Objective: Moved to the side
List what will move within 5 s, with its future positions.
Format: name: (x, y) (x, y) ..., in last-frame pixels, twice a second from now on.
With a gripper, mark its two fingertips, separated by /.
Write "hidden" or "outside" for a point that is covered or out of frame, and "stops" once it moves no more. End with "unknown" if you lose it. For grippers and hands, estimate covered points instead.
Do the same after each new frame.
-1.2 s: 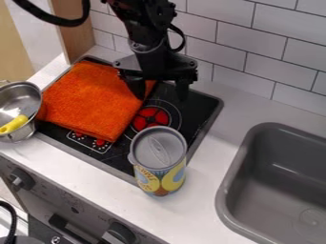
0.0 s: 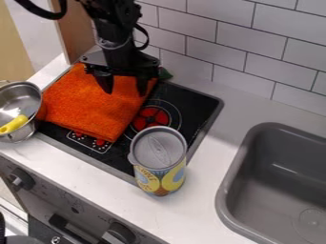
orange towel: (97, 99) (97, 100) (98, 100) (114, 103) (129, 106) (145, 107) (161, 107) (172, 108) (182, 111) (185, 113) (185, 113)
pineapple can: (159, 162) (159, 162) (159, 162) (160, 163) (161, 165) (163, 168) (165, 172) stops
red chili pepper: (146, 72) (146, 72) (146, 72) (162, 75) (177, 77) hidden hidden hidden hidden hidden hidden
black robot gripper: (108, 93)/(142, 96) (106, 100)/(127, 101) (104, 106)/(111, 106) (122, 111)/(128, 111) (139, 115)/(145, 115) (156, 115)/(163, 115) (173, 112)/(180, 112) (185, 111)/(191, 111) (196, 115)/(203, 115) (196, 107)/(205, 107) (161, 95)/(184, 95)

